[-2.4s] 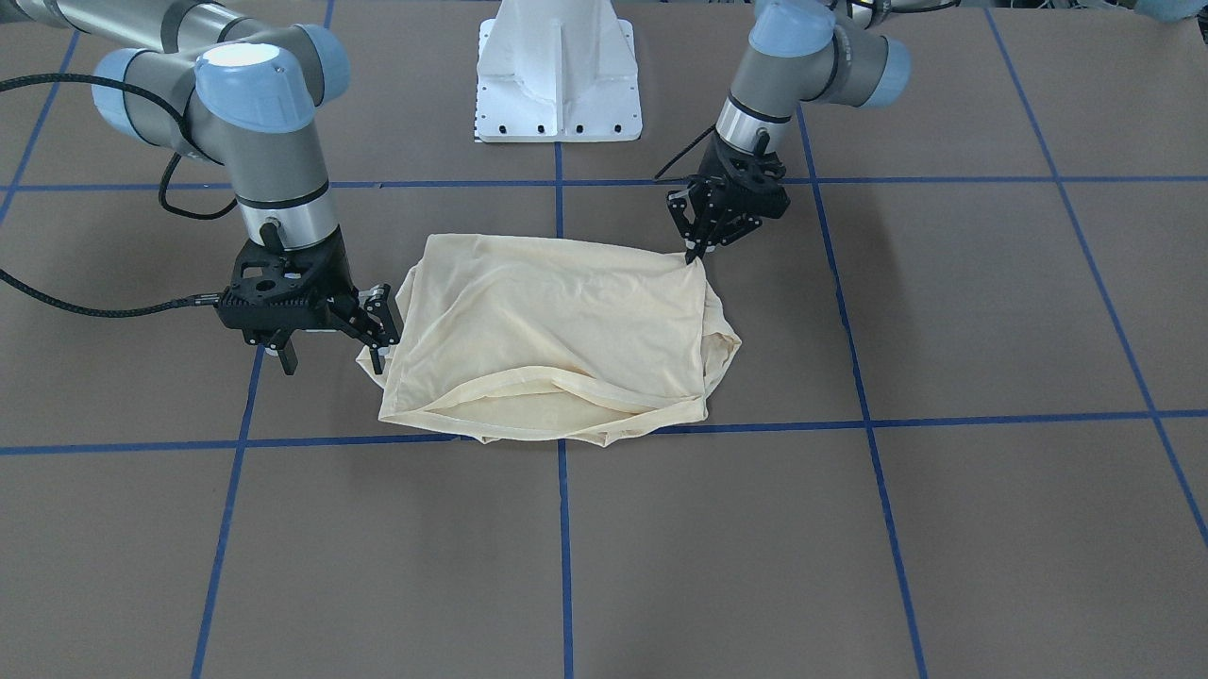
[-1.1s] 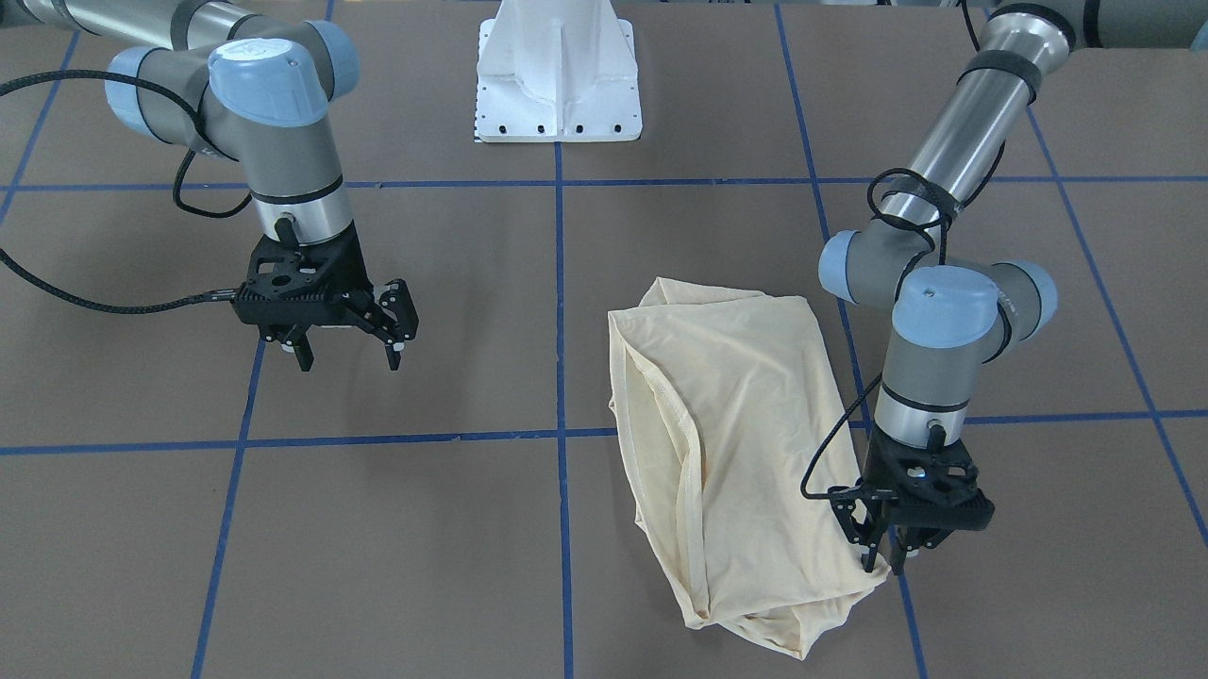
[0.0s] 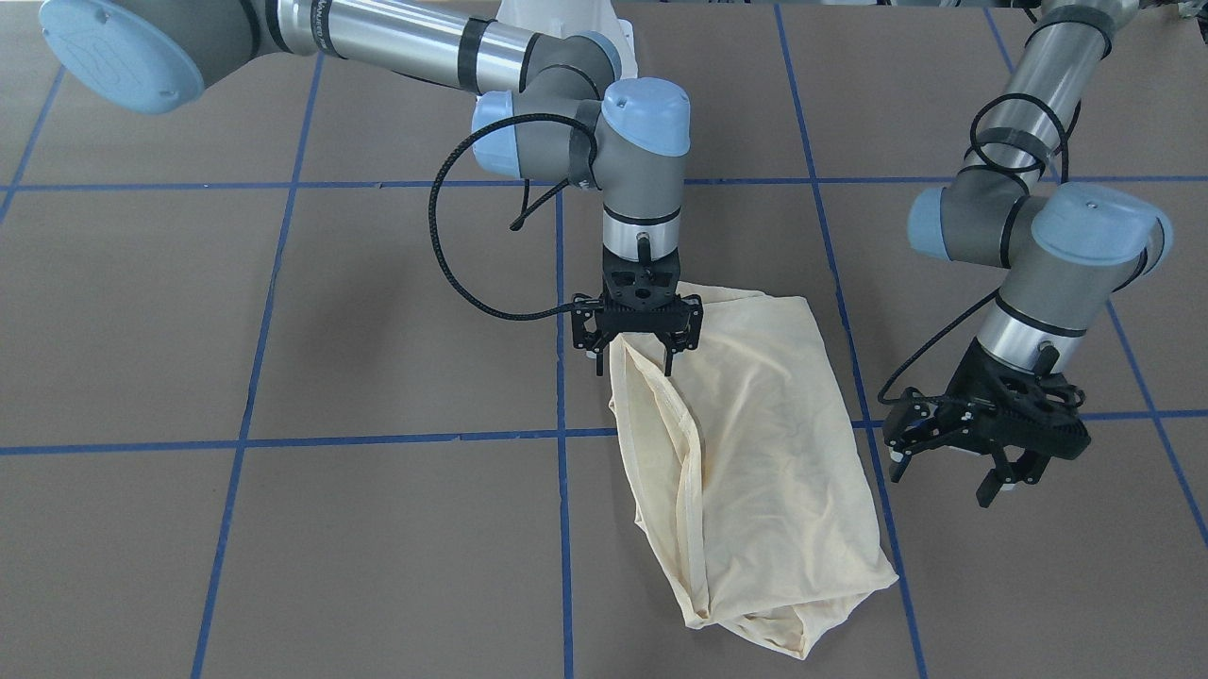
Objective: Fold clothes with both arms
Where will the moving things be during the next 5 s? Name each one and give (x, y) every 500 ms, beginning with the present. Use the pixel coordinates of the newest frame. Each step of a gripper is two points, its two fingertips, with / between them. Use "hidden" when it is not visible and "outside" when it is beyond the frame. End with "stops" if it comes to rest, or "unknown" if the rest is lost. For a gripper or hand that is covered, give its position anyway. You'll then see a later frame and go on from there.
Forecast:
cream shirt: (740, 462) (740, 462) (740, 462) (740, 462) (740, 462) (740, 462) (718, 453) (692, 442) (659, 422) (624, 399) (619, 394)
robot's right gripper: (666, 371)/(599, 371) (656, 361)/(618, 367) (647, 361)/(620, 366) (650, 358)/(624, 363) (637, 360)/(633, 361) (635, 361)/(635, 361) (566, 357)/(566, 357) (548, 334)/(548, 334) (519, 299)/(519, 299) (486, 234)/(486, 234) (484, 224)/(484, 224)

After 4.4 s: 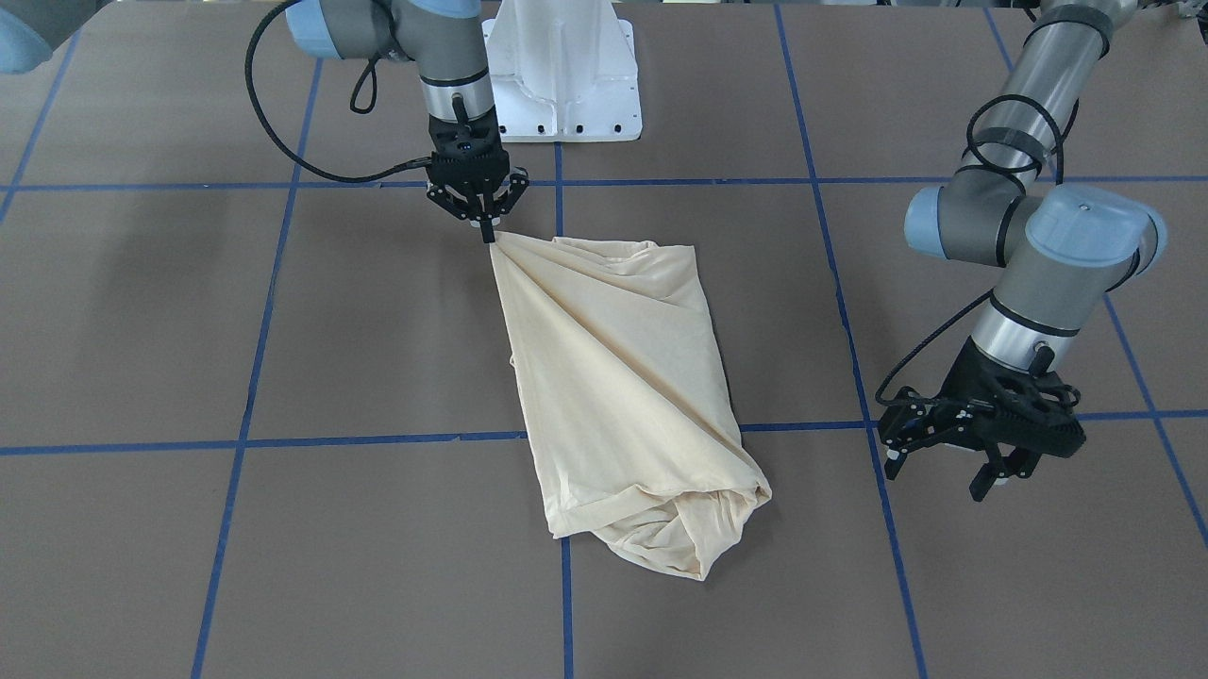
robot's left gripper: (971, 497)/(891, 476) (968, 496)/(889, 476) (964, 493)/(885, 473) (863, 396)/(796, 373) (741, 296)/(685, 281) (693, 255)/(649, 249) (682, 250)/(644, 245) (665, 250)/(658, 249) stops
robot's right gripper: (490, 241)/(490, 241) (480, 223)/(480, 223) (520, 254)/(520, 254) (533, 278)/(491, 282) (515, 277)/(444, 284) (511, 278)/(439, 285) (510, 279)/(438, 286) (512, 278)/(441, 284) (535, 256)/(473, 252) (543, 266)/(492, 255) (556, 279)/(512, 270)

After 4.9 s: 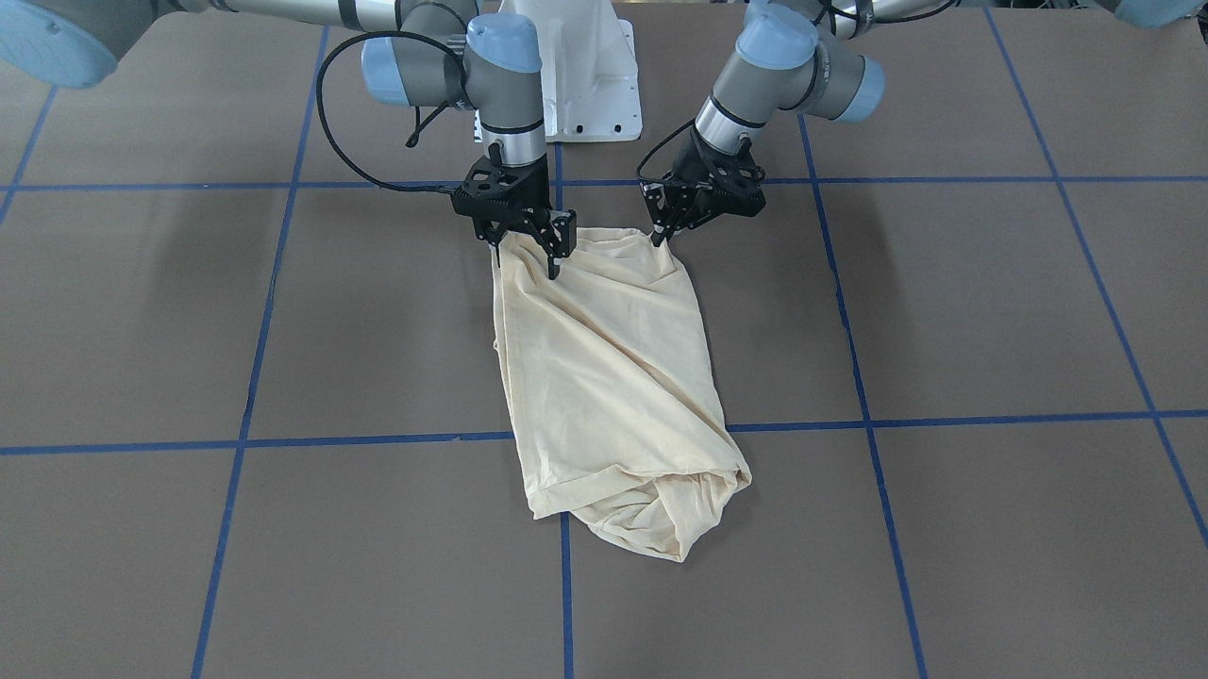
cream shirt: (611, 387) (611, 387) (614, 388) (614, 386) (600, 359) (578, 313) (555, 268) (561, 300) (566, 332) (566, 346) (564, 349)
robot's left gripper: (657, 246)/(656, 246) (658, 247)/(657, 246) (658, 247)/(657, 246) (655, 246)/(654, 246) (631, 214)/(629, 213) (615, 140)/(613, 140) (625, 151)/(624, 150) (643, 231)/(641, 231) (668, 315)/(666, 315) (687, 366)/(664, 366) (760, 383)/(690, 370)
robot's right gripper: (552, 277)/(506, 267) (562, 281)/(519, 272) (568, 272)/(535, 265) (556, 264)/(552, 264) (532, 218)/(528, 218) (520, 131)/(515, 131) (496, 169)/(491, 168) (504, 259)/(499, 258) (517, 351)/(512, 350) (515, 384)/(489, 380) (560, 369)/(489, 362)

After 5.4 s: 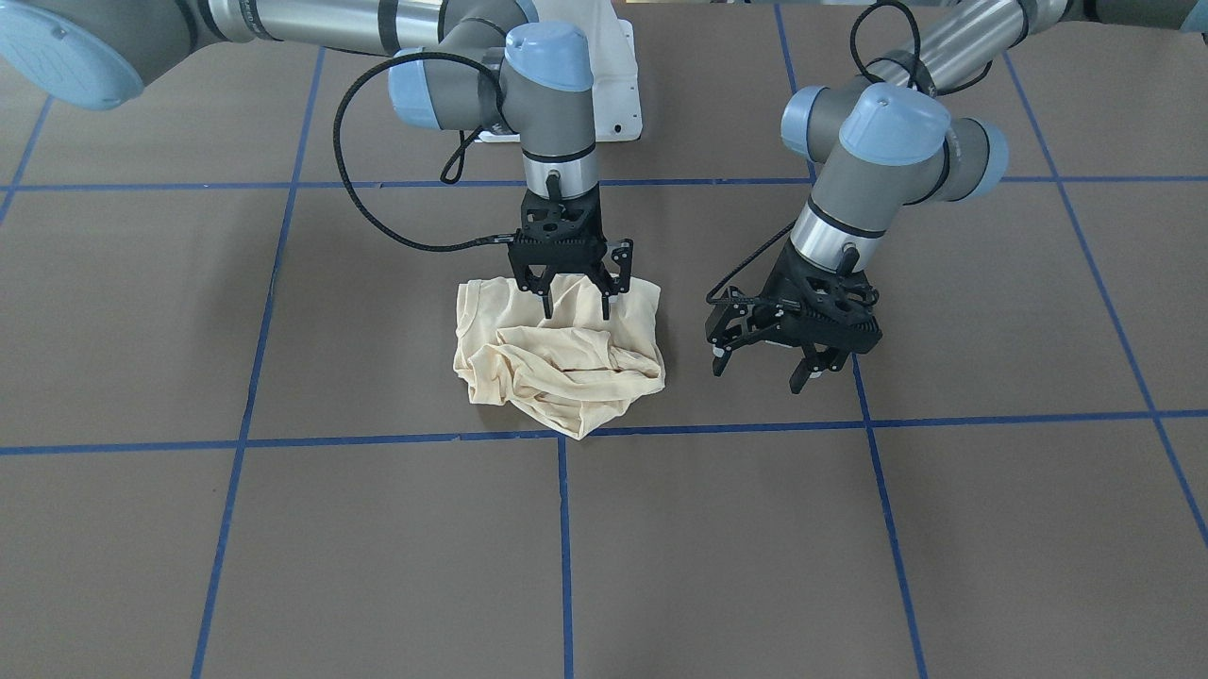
robot's left gripper: (789, 390)/(718, 373) (792, 390)/(720, 372) (801, 380)/(730, 363) (800, 375)/(729, 357) (809, 360)/(738, 340) (951, 299)/(870, 278) outside/(1153, 256) outside outside outside outside
robot's right gripper: (608, 316)/(547, 315) (595, 322)/(571, 321) (593, 386)/(587, 386) (594, 434)/(584, 434) (601, 432)/(534, 428) (421, 340)/(331, 340) (115, 301)/(7, 319) outside outside outside outside

